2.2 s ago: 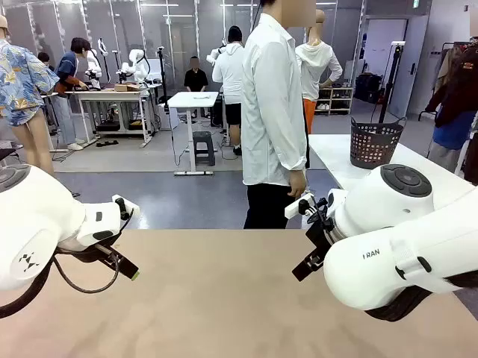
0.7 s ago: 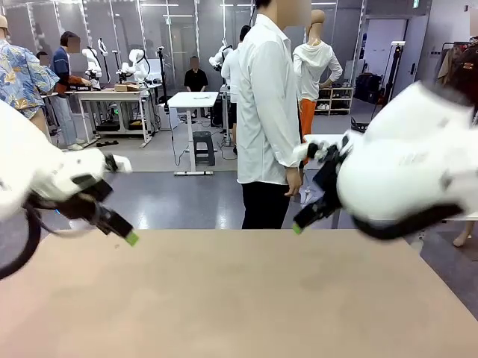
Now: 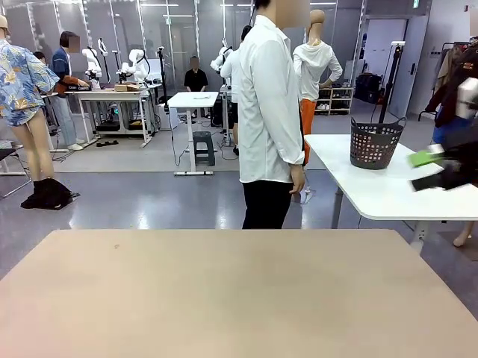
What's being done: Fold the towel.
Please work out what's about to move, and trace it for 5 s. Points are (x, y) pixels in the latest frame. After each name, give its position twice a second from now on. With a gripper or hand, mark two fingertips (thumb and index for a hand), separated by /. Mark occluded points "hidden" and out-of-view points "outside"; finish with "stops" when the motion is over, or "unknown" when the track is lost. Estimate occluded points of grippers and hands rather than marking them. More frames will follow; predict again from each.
black perforated basket: (375, 145) (375, 145) (375, 145) (365, 146) (336, 151) (309, 169) (313, 199) (339, 221) (352, 226) stops
pink towel: (372, 148) (372, 148) (372, 148) (363, 149) (334, 153) (307, 170) (311, 200) (339, 222) (353, 213) (269, 134) (232, 260)
hand on the left: (302, 187)/(294, 193) (301, 185)/(293, 191) (336, 156)/(335, 167) (357, 129)/(364, 148) (317, 135)/(326, 154) (280, 142)/(285, 156) (294, 161)/(289, 171) (343, 194)/(334, 208) (356, 195)/(349, 210) (227, 101)/(220, 122) (246, 223)/(237, 254)
hand on the right: outside outside outside outside outside (308, 144)/(315, 146) (321, 169)/(330, 168) (353, 188)/(364, 188) (364, 190)/(376, 198) (366, 190)/(376, 201) (367, 190)/(379, 201)
robot's right gripper: (409, 191)/(406, 168) outside outside outside stops

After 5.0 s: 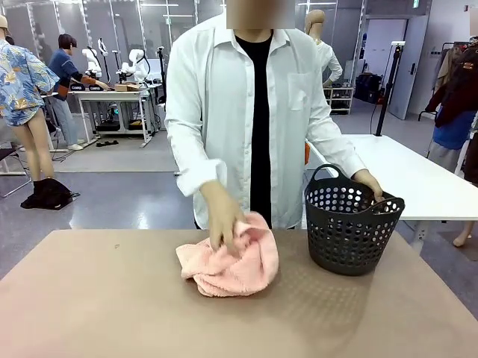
pink towel: (232, 260) (245, 262) (249, 262) (242, 233) (235, 198) (237, 190) (225, 216) (217, 233) (217, 224) (217, 213) (218, 215)
hand on the left: (246, 223)/(237, 254) (220, 217)/(212, 236) (231, 209)/(226, 219) (235, 184)/(231, 193) (235, 155)/(231, 164) (183, 149)/(185, 158) (162, 168)/(163, 178) (135, 184)/(141, 198) (123, 171)/(126, 186) (117, 154)/(116, 170) (120, 151)/(119, 167)
hand on the right: (367, 190)/(379, 201) (303, 161)/(311, 165) (285, 217)/(294, 227) (278, 181)/(279, 190) (272, 117)/(260, 124) (293, 121)/(281, 139) (276, 165)/(270, 177) (276, 187)/(276, 198) (296, 172)/(297, 185) (314, 155)/(316, 170) (317, 157)/(317, 173)

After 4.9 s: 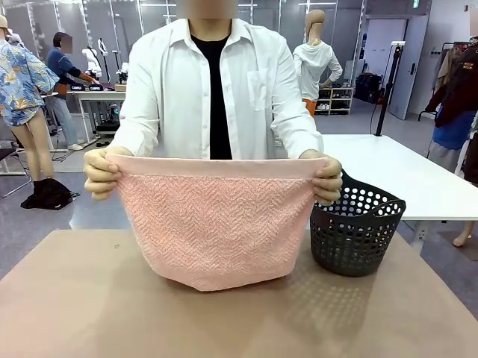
pink towel: (217, 216) (221, 213) (225, 212) (226, 211) (227, 210) (227, 209) (227, 207) (226, 206) (225, 206) stops
hand on the left: (119, 152)/(118, 168) (123, 147)/(122, 163) (127, 144)/(125, 160) (129, 142)/(127, 158) (130, 141)/(127, 156) (130, 140)/(128, 155) (130, 139)/(128, 153) (128, 139)/(127, 152) (127, 138)/(125, 151) (124, 138)/(123, 151) (122, 138)/(121, 151)
hand on the right: (315, 157)/(316, 173) (323, 155)/(323, 172) (327, 155)/(328, 172) (330, 154)/(331, 170) (331, 151)/(331, 168) (332, 150)/(332, 166) (332, 148)/(332, 163) (331, 146)/(331, 161) (331, 145)/(331, 159) (329, 144)/(328, 157) (327, 143)/(326, 154)
robot's left gripper: outside outside outside outside/(8, 65) outside/(15, 66) (10, 95)/(29, 64) (86, 99)/(103, 70) (144, 126)/(155, 100) (149, 145)/(159, 121) (145, 164)/(156, 143) (142, 178)/(153, 158)
robot's right gripper: outside outside (462, 60)/(466, 74) (404, 57)/(405, 85) (392, 59)/(392, 84) (383, 63)/(384, 90) (346, 86)/(351, 116) (326, 104)/(332, 132) (319, 122)/(323, 148) (313, 134)/(316, 159) (305, 143)/(307, 168)

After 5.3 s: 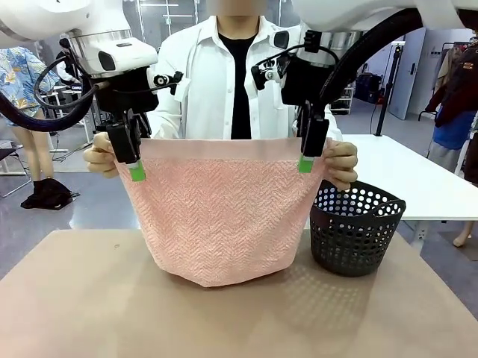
pink towel: (222, 204) (222, 206) (222, 207) (222, 209) (222, 210) (222, 210) (222, 210) (222, 210) (222, 209) (222, 195) (221, 178)
hand on the left: (120, 138)/(119, 151) (120, 138)/(119, 151) (120, 140)/(119, 152) (121, 159)/(121, 173) outside outside outside outside (158, 151)/(157, 160) (164, 123)/(167, 135) (161, 116)/(154, 124)
hand on the right: (326, 142)/(324, 153) (326, 142)/(325, 154) (326, 143)/(325, 155) (325, 141)/(334, 154) outside outside outside outside (269, 145)/(265, 154) (269, 129)/(264, 139) (280, 118)/(284, 123)
robot's right gripper: (300, 157)/(301, 172) (296, 165)/(297, 176) (296, 171)/(296, 172) stops

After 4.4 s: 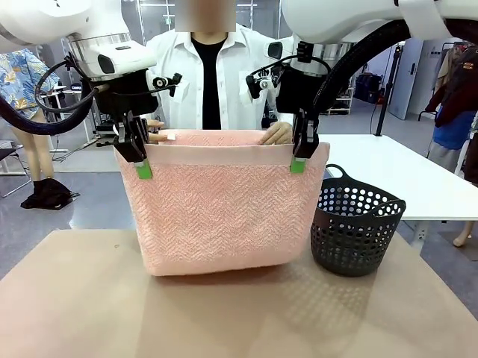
pink towel: (222, 200) (221, 175) (221, 192) (222, 210) (222, 224) (222, 225) (222, 224) (224, 220) (225, 216) (225, 214) (224, 212)
hand on the left: (164, 125)/(169, 138) (164, 114)/(158, 121) (148, 122)/(140, 134) (131, 130)/(123, 148) (119, 137)/(113, 157) (122, 142)/(123, 152) (121, 139)/(122, 151) (121, 136)/(126, 147) (120, 132)/(129, 143) (119, 129)/(129, 140) (125, 125)/(127, 136)
hand on the right: (267, 133)/(259, 144) (276, 116)/(282, 121) (292, 125)/(295, 134) (308, 134)/(309, 147) (321, 142)/(319, 157) (320, 141)/(317, 155) (321, 140)/(317, 154) (324, 136)/(317, 150) (325, 133)/(317, 146) (324, 129)/(318, 142) (324, 127)/(318, 137)
robot's left gripper: (148, 178)/(148, 177) (148, 178)/(148, 177) (148, 178)/(148, 177) (148, 178)/(148, 177) (148, 178)/(148, 177) (148, 177)/(148, 177) (143, 182)/(151, 167) (139, 169)/(148, 151) (135, 146)/(146, 122) (145, 146)/(155, 124) (152, 165)/(159, 148)
robot's right gripper: (296, 173)/(296, 173) (296, 173)/(296, 173) (296, 173)/(296, 173) (296, 173)/(296, 173) (296, 173)/(296, 173) (296, 173)/(296, 173) (295, 168)/(296, 176) (299, 151)/(301, 172) (305, 118)/(306, 143) (299, 120)/(301, 145) (292, 141)/(294, 162)

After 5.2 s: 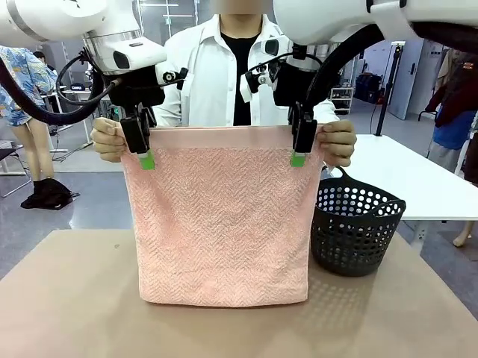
pink towel: (223, 212) (223, 212) (223, 213) (219, 213) (220, 192) (219, 188) (218, 184) (219, 163) (220, 156) (221, 177) (221, 179)
hand on the left: (124, 126)/(124, 136) (125, 126)/(124, 136) (125, 128)/(127, 142) (161, 242)/(168, 255) (170, 239)/(167, 248) outside outside outside (141, 107)/(138, 116) (125, 130)/(118, 143) (122, 131)/(112, 147)
hand on the right: (323, 127)/(317, 136) (323, 125)/(319, 135) (323, 130)/(316, 139) (276, 227)/(271, 242) (282, 232)/(272, 247) (282, 220)/(275, 234) (282, 208)/(278, 221) (282, 148)/(282, 158) (293, 107)/(298, 117) (312, 127)/(320, 142) (314, 123)/(327, 142)

